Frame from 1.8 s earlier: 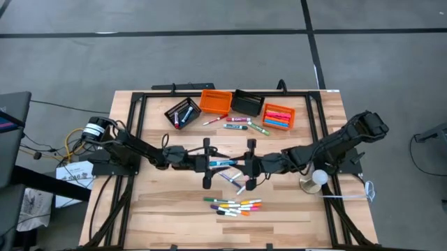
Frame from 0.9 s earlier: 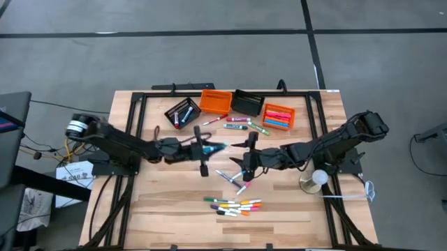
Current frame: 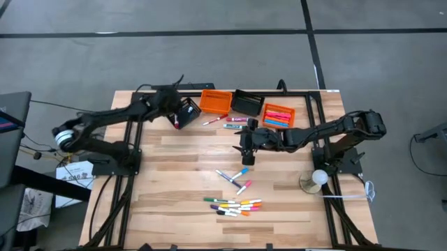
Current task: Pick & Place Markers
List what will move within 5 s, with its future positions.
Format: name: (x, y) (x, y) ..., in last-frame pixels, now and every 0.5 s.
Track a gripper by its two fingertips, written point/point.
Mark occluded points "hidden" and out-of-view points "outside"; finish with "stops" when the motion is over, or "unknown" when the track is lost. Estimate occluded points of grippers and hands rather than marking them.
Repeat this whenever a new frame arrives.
robot's left gripper: (182, 103)/(183, 105) (185, 105)/(187, 107) (185, 99)/(191, 105) (183, 91)/(189, 96) (185, 134)/(188, 139) (173, 135)/(175, 136) (174, 127)/(174, 128) (174, 122)/(175, 123) (178, 125)/(178, 126) (182, 120)/(183, 120) (184, 124)/(184, 124)

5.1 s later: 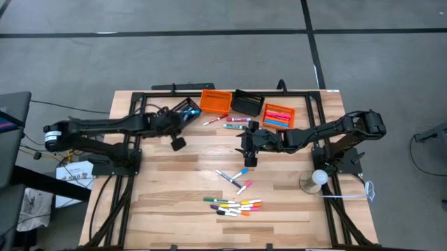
robot's left gripper: (181, 128)/(181, 128) (179, 135)/(179, 135) (182, 119)/(182, 120) (187, 111)/(187, 111) (182, 118)/(182, 118) (189, 117)/(189, 117) (200, 120)/(200, 120) (205, 143)/(206, 146) (206, 145)/(207, 150) stops
robot's right gripper: (235, 148)/(236, 137) (235, 149)/(236, 138) (235, 149)/(236, 138) (235, 149)/(236, 138) (235, 149)/(236, 138) (235, 149)/(236, 138) (236, 151)/(236, 140) (240, 157)/(240, 146) (238, 141)/(240, 131) (236, 137)/(238, 128) (234, 133)/(236, 124)

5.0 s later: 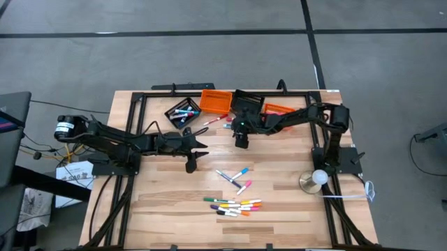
dark green marker: (235, 126) (235, 126) (234, 129) (231, 136) (228, 144) (224, 146) (221, 148) (219, 149) (219, 149) (219, 151) (219, 154)
robot's right gripper: (234, 133)/(236, 124) (237, 133)/(239, 124) (238, 136)/(239, 130) (238, 137)/(238, 136) (234, 144)/(234, 143) (229, 147)/(228, 146) (224, 150)/(223, 148) (223, 149)/(223, 147) (226, 149)/(225, 142) (233, 138)/(233, 128) (241, 142)/(242, 132)

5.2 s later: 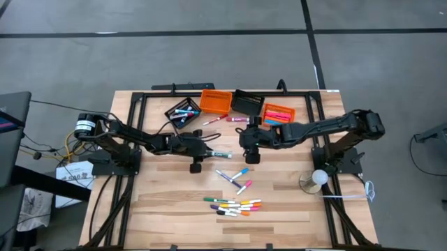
dark green marker: (219, 154) (219, 152) (219, 149) (213, 139) (197, 121) (183, 112) stops
robot's left gripper: (213, 151)/(213, 156) (216, 147)/(216, 152) (215, 149)/(215, 153) (211, 142)/(212, 145) (189, 118)/(191, 121) (175, 112)/(178, 115) (177, 114)/(181, 118) (189, 123)/(193, 128) (193, 125)/(196, 130) (194, 126)/(197, 131) (196, 128)/(199, 133)
robot's right gripper: (241, 144)/(241, 133) (239, 144)/(240, 134) (239, 145)/(239, 134) (239, 145)/(240, 134) (239, 145)/(240, 134) (240, 145)/(241, 135) (240, 143)/(242, 134) (250, 132)/(253, 125) (252, 132)/(255, 125) (254, 135)/(257, 128) (251, 143)/(252, 140)

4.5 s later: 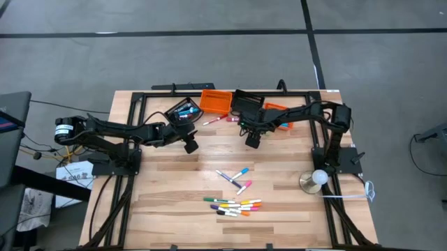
light green marker: (258, 128) (254, 133) (249, 137) hidden (215, 142) (215, 142) (213, 141) (213, 140) (212, 140) (208, 134) (198, 123)
robot's left gripper: (194, 126)/(197, 131) (196, 128)/(199, 133) (201, 132)/(203, 138) (207, 138)/(208, 145) (208, 138)/(208, 145) (208, 141)/(208, 148) (209, 139)/(208, 146) (208, 139)/(208, 143) (208, 139)/(208, 143) (208, 133)/(208, 137) (200, 117)/(202, 121)
robot's right gripper: (254, 135)/(257, 128) (251, 143)/(252, 140) (242, 143)/(242, 142) (229, 144)/(229, 142) (212, 145)/(212, 143) (210, 144)/(210, 142) (207, 143)/(207, 141) (206, 143)/(206, 140) (207, 143)/(207, 137) (216, 145)/(216, 134) (232, 140)/(234, 128)

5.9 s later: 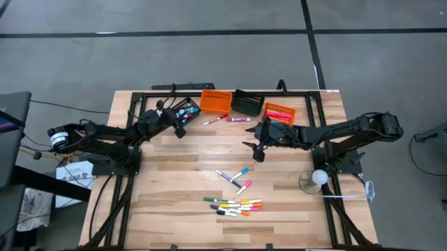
robot's left gripper: (185, 109)/(188, 112) (182, 106)/(187, 111) (179, 106)/(183, 109) (188, 116)/(191, 120) (198, 126)/(200, 131) (203, 130)/(204, 135) stops
robot's right gripper: (242, 142)/(245, 131) (240, 149)/(241, 138) (240, 152)/(241, 140) (244, 146)/(246, 135) (242, 150)/(243, 140) (237, 138)/(238, 128) (234, 129)/(234, 121) (235, 124)/(235, 117) (236, 125)/(237, 117) (238, 124)/(239, 116) (239, 128)/(239, 121)

